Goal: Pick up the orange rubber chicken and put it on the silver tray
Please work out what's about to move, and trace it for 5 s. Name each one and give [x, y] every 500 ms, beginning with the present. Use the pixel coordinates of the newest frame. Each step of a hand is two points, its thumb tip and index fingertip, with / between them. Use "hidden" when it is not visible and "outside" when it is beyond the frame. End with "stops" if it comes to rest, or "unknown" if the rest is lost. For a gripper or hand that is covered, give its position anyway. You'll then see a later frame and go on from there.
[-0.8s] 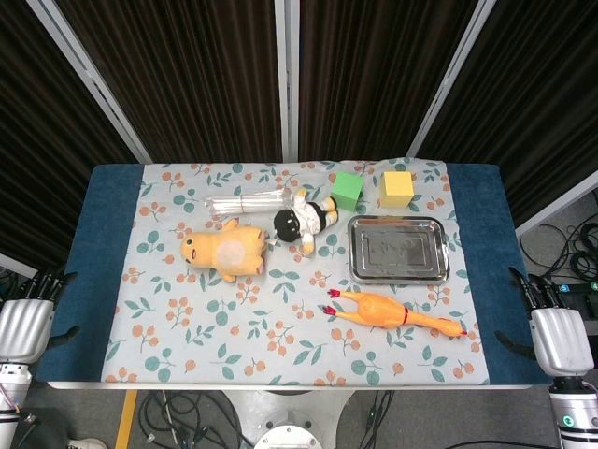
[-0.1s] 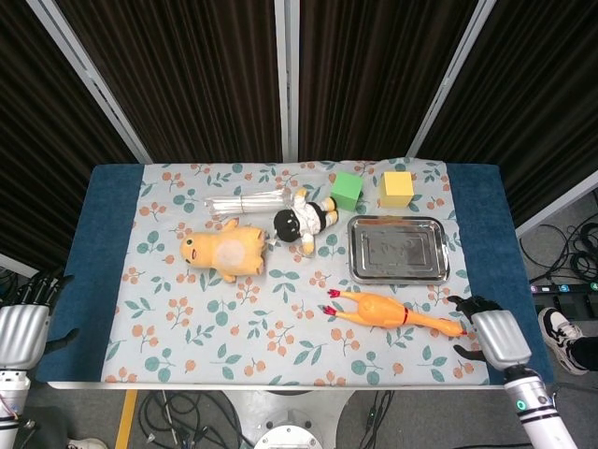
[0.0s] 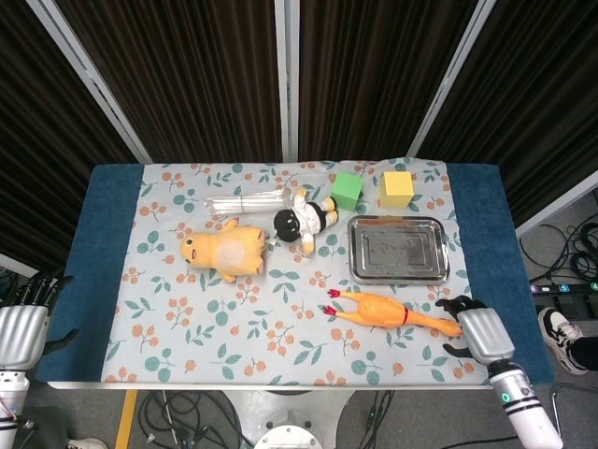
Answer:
orange rubber chicken: [391, 312] [391, 312] [387, 313] [377, 296] [329, 276] [285, 267] [267, 265] [262, 265] stops
left robot hand: [79, 330]/[72, 277] [75, 331]/[67, 278] [76, 330]/[70, 278] [107, 304]/[104, 248] [175, 284]/[184, 224] [216, 284]/[237, 230] [229, 291]/[250, 242] [235, 290]/[252, 249] [239, 285]/[246, 248] [236, 280]/[240, 249] [234, 279]/[241, 238]
right robot hand: [444, 345]/[435, 304] [424, 331]/[419, 307] [414, 326]/[410, 311] [410, 303]/[403, 290] [356, 277]/[344, 257] [306, 263]/[292, 247] [284, 264]/[271, 248] [276, 267]/[263, 250] [272, 267]/[260, 251] [269, 273]/[257, 258] [274, 269]/[262, 254]

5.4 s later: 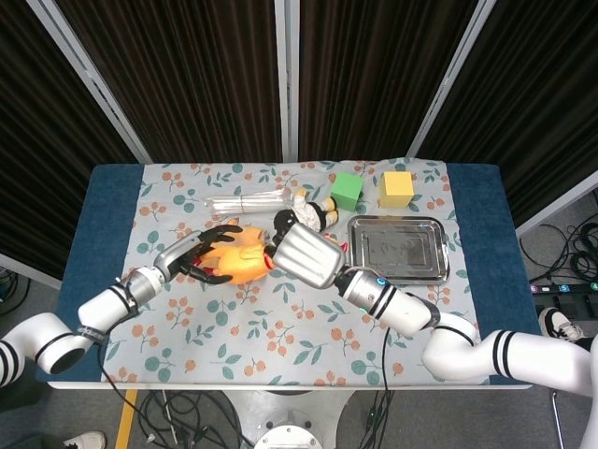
orange rubber chicken: [262, 259] [258, 263] [256, 263] [254, 266] [260, 263] [291, 256] [356, 245] [396, 239] [402, 243] [399, 249] [401, 254]
left robot hand: [232, 278]/[242, 230] [237, 281]/[250, 236] [240, 279]/[250, 247] [237, 274]/[237, 251] [228, 273]/[230, 239] [205, 274]/[210, 218] [186, 270]/[188, 214] [183, 268]/[183, 214] [184, 269]/[184, 217] [185, 273]/[186, 221] [174, 276]/[175, 222]
right robot hand: [278, 266]/[265, 250] [272, 267]/[260, 252] [268, 268]/[256, 254] [267, 275]/[254, 262] [275, 269]/[262, 256] [316, 261]/[304, 245] [391, 258]/[385, 240] [427, 255]/[426, 239] [431, 259]/[431, 244] [429, 267]/[428, 236] [440, 280]/[438, 220]

